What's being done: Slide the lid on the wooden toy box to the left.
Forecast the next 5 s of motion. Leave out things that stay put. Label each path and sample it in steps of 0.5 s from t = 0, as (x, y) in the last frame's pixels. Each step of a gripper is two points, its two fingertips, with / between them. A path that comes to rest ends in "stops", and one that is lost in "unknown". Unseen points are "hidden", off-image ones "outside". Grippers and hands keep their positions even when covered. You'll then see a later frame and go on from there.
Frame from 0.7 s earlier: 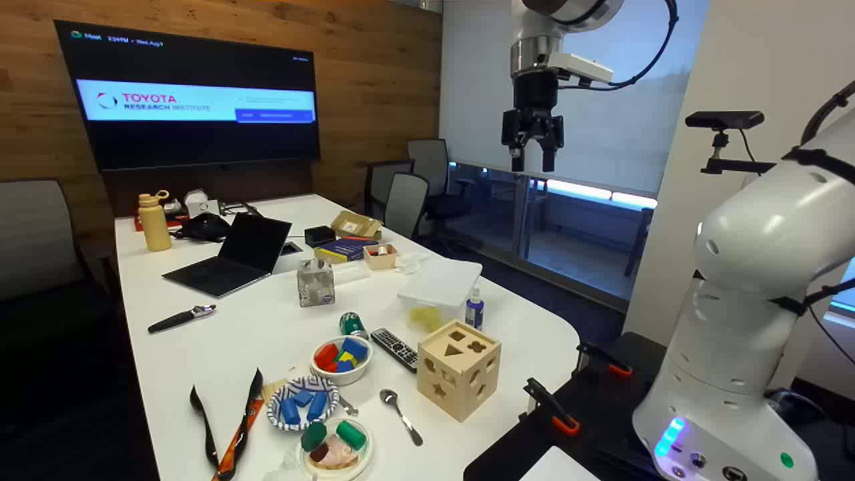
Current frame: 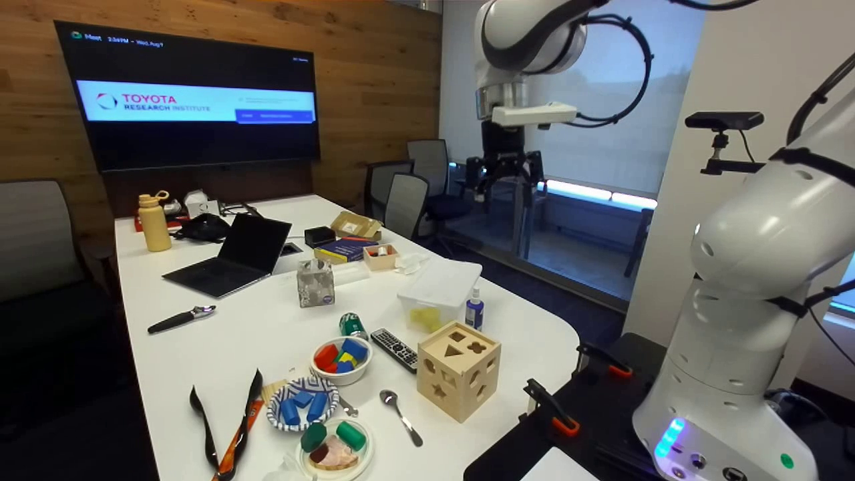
wooden lid with shape cutouts: (460, 346) (460, 346) (460, 346) (460, 346) (460, 346) (460, 346) (460, 346) (458, 348) (450, 351) (441, 354) (433, 355)
wooden shape sorter box: (458, 371) (458, 371) (458, 371) (458, 371) (458, 371) (458, 371) (458, 371) (456, 373) (450, 376) (442, 379) (435, 381)
gripper: (525, 206)/(487, 212) (506, 276)/(461, 282) (493, 306)/(451, 301) (496, 326)/(457, 319) (497, 334)/(460, 329) (489, 341)/(454, 337) (488, 336)/(453, 331) (490, 343)/(455, 340) (484, 347)/(448, 343) (476, 350)/(440, 346) (467, 349)/(430, 346)

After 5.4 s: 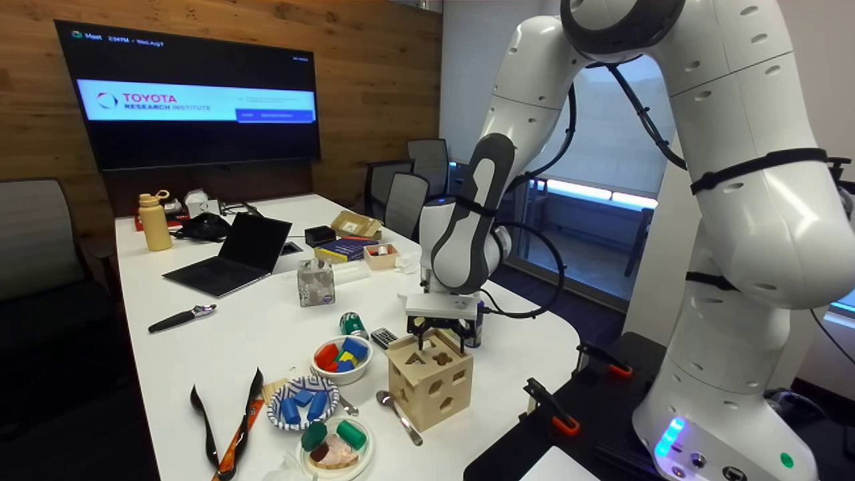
wooden lid with shape cutouts: (426, 357) (422, 358) (417, 359) (411, 360) (405, 361) (395, 363) (384, 364) (375, 365) (369, 365) (363, 365) (360, 364)
wooden shape sorter box: (430, 382) (428, 383) (426, 383) (422, 384) (414, 385) (405, 387) (397, 387) (393, 387) (390, 387) stops
metal spoon: (398, 417) (398, 417) (397, 418) (394, 419) (385, 422) (376, 426) (368, 428) (363, 429) (360, 429) stops
gripper: (460, 350)/(422, 347) (454, 351)/(416, 349) (447, 355)/(409, 355) (436, 359)/(398, 358) (428, 361)/(389, 358) (420, 365)/(381, 363) (409, 368)/(370, 366) (399, 366)/(360, 364) (393, 366)/(354, 364) (386, 368)/(347, 366) (383, 368)/(344, 367)

